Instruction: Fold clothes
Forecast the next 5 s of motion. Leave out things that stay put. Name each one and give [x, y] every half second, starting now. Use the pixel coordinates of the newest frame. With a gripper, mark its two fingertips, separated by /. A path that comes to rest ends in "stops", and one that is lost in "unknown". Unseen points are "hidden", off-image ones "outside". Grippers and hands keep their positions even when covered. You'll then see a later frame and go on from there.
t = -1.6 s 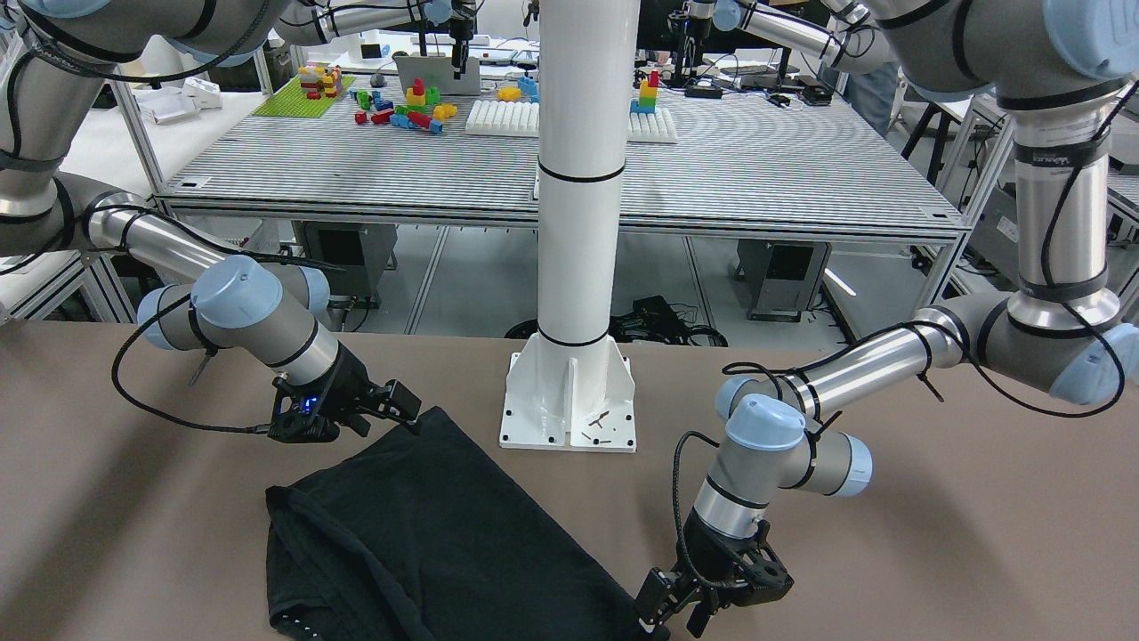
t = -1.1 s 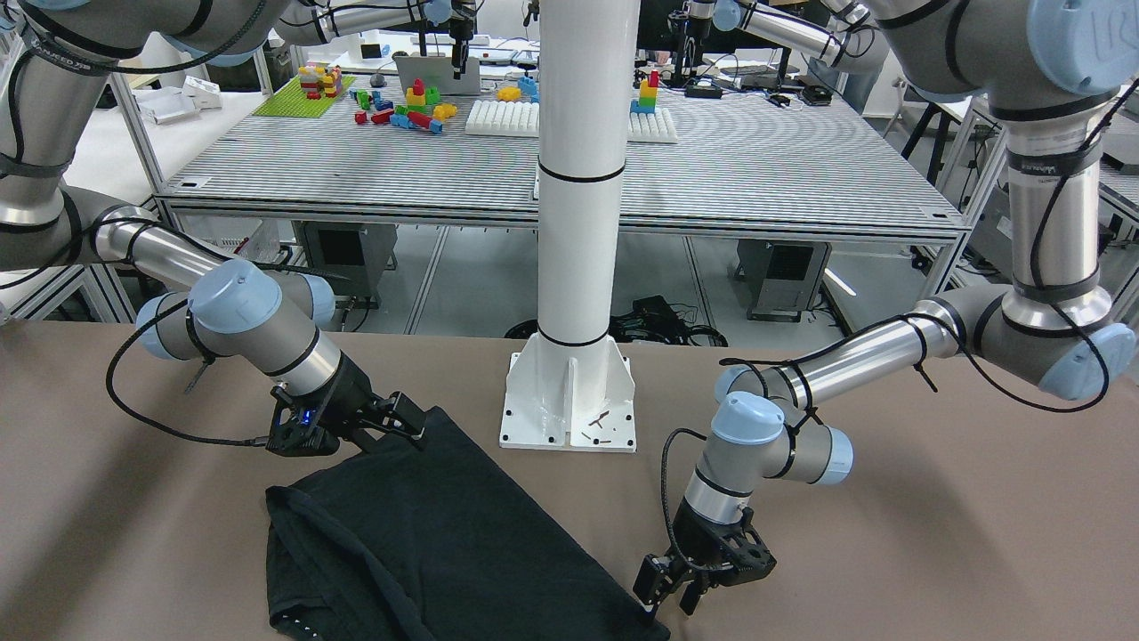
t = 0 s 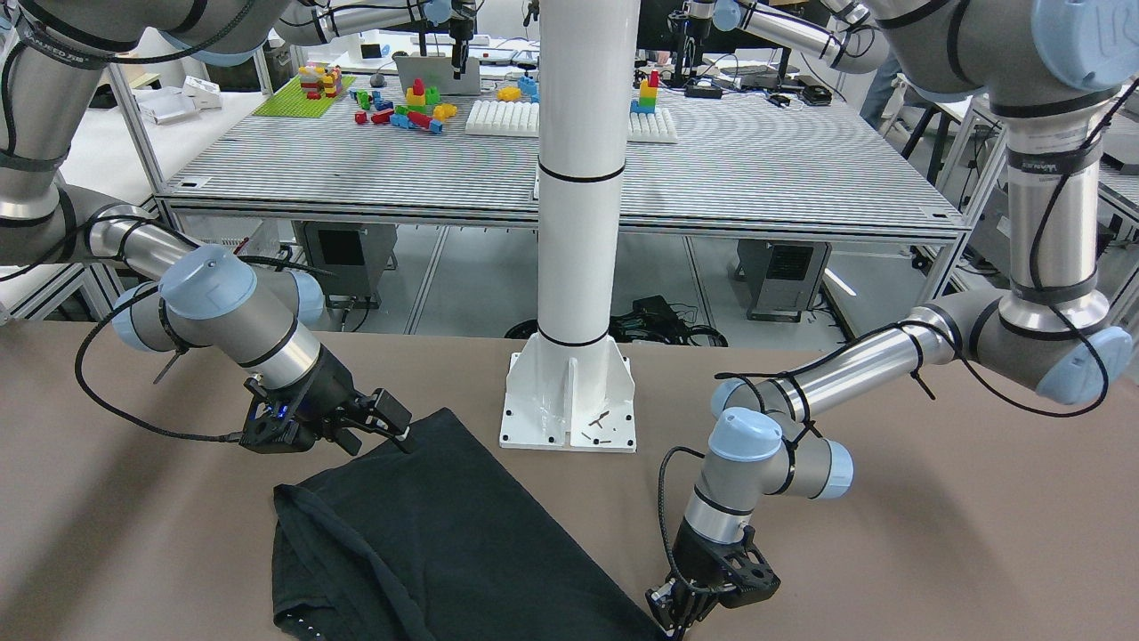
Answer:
black shirt: [440, 559] [477, 567] [512, 576] [526, 585] [537, 593] stops
left gripper: [408, 447]/[356, 452] [399, 458]/[346, 461] [392, 470]/[337, 470] [397, 491]/[339, 491] [409, 511]/[354, 511] [464, 524]/[428, 525] [504, 534]/[483, 536] [501, 536]/[480, 537] [497, 537]/[477, 539] stops

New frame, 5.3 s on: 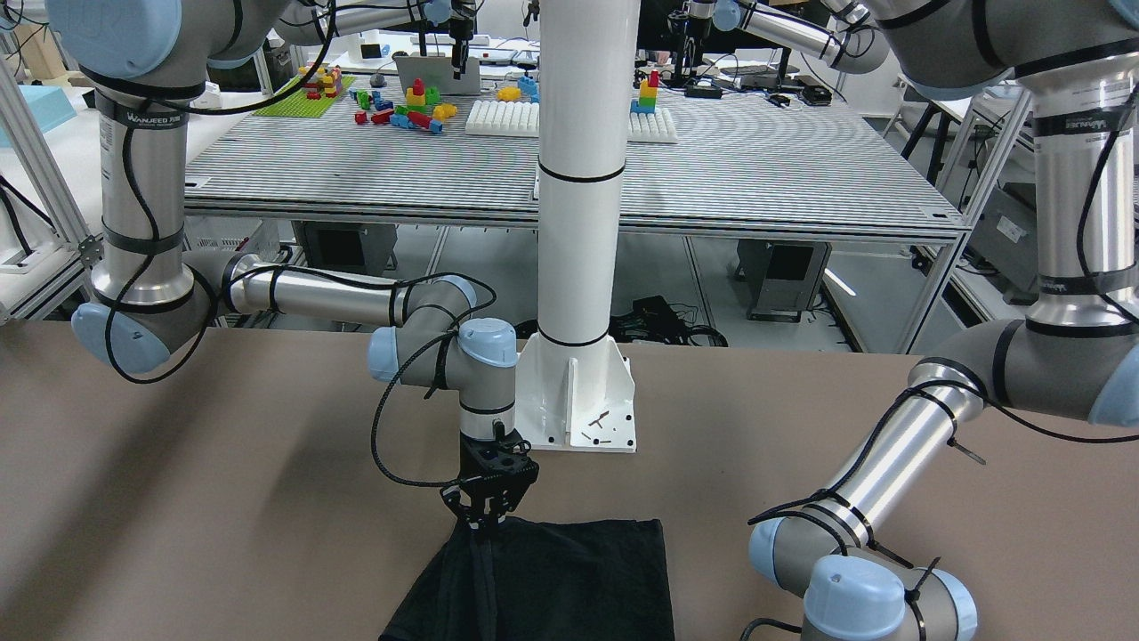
black shirt: [537, 593] [529, 584] [520, 575] stops
left gripper: [489, 531]/[477, 531] [469, 511]/[459, 511] [448, 492]/[441, 492] [446, 514]/[420, 514] [457, 562]/[397, 562] [463, 589]/[384, 589] outside outside [458, 636]/[400, 635] [461, 574]/[416, 567] [464, 512]/[433, 498]

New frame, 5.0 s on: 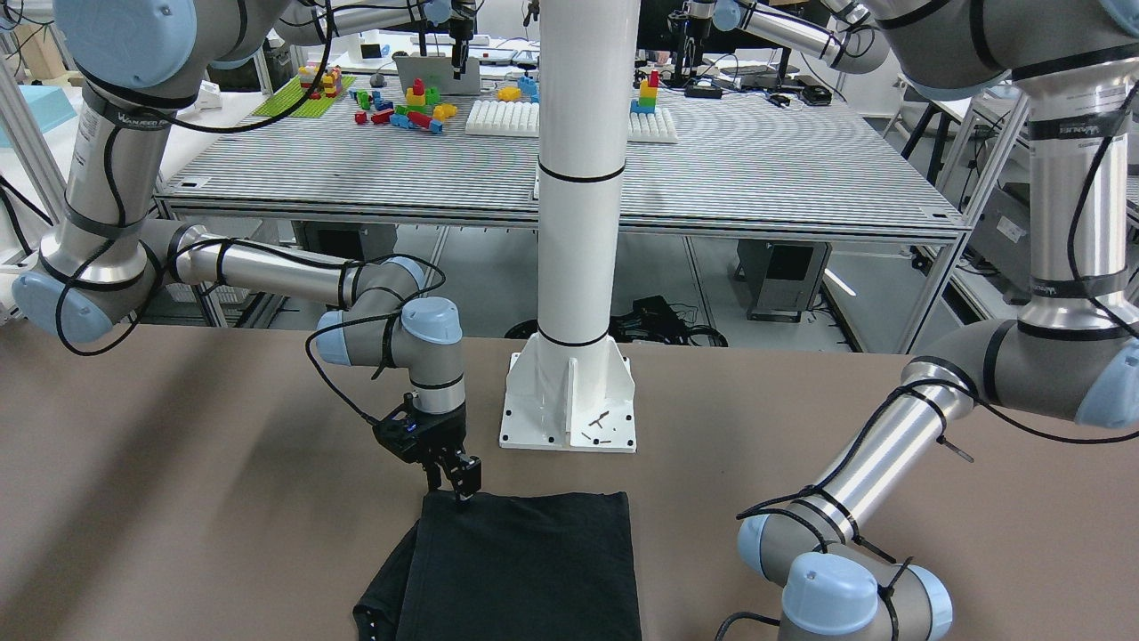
left gripper: [464, 507]/[434, 493] [458, 508]/[436, 498] [452, 509]/[438, 502] [448, 503]/[437, 498] [444, 497]/[436, 494] [437, 507]/[431, 505] [432, 524]/[424, 520] stops

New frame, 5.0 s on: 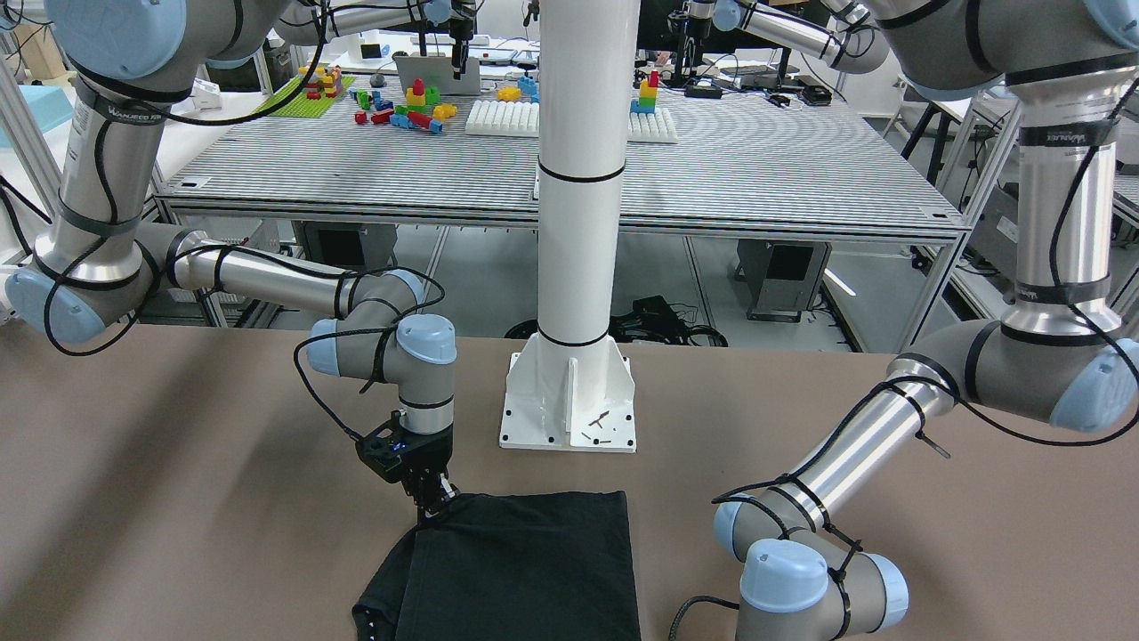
black shirt: [511, 573] [511, 570] [511, 567] [511, 564] [511, 563] [511, 562] [503, 568] [474, 597] [444, 626] hidden hidden
left gripper: [432, 518]/[425, 516] [437, 504]/[429, 502] [441, 490]/[433, 488] [443, 481]/[436, 479] [443, 481]/[436, 479] [443, 481]/[436, 479] [435, 496]/[428, 494] [402, 556]/[393, 555] [369, 617]/[359, 617] outside outside
right gripper: outside outside outside [644, 547]/[678, 539] [639, 519]/[662, 514] [634, 491]/[647, 489] [630, 470]/[635, 470] outside outside outside outside

